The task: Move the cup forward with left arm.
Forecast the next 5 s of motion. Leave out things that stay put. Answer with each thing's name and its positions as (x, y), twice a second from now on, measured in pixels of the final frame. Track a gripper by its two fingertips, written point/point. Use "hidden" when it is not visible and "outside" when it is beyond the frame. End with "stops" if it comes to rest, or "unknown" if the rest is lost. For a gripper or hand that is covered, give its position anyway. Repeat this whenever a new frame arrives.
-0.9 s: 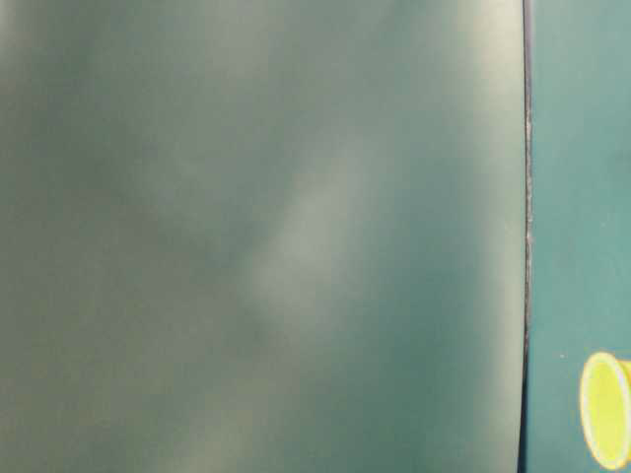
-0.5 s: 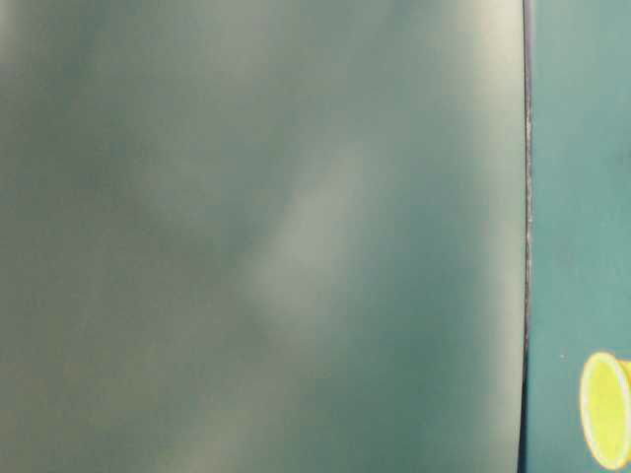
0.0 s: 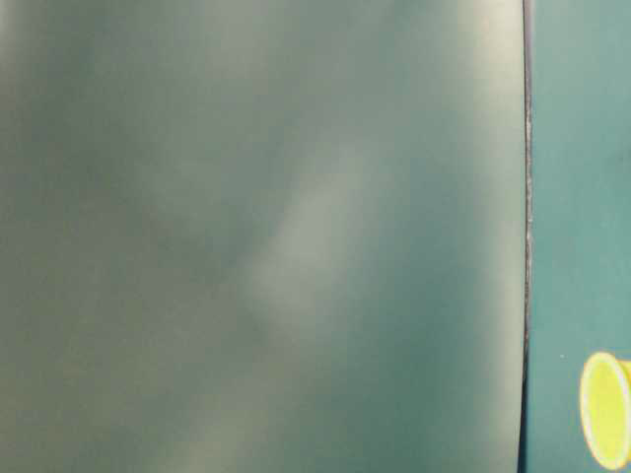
yellow cup: (609, 410) (609, 410) (609, 410) (609, 410) (609, 410) (609, 410) (609, 409) (609, 407) (608, 404) stops
robot gripper: outside outside outside outside outside (582, 456)/(629, 471) (615, 446)/(629, 468) (622, 415)/(629, 447) (627, 393)/(629, 430) (628, 392)/(629, 427) (629, 394)/(629, 444)

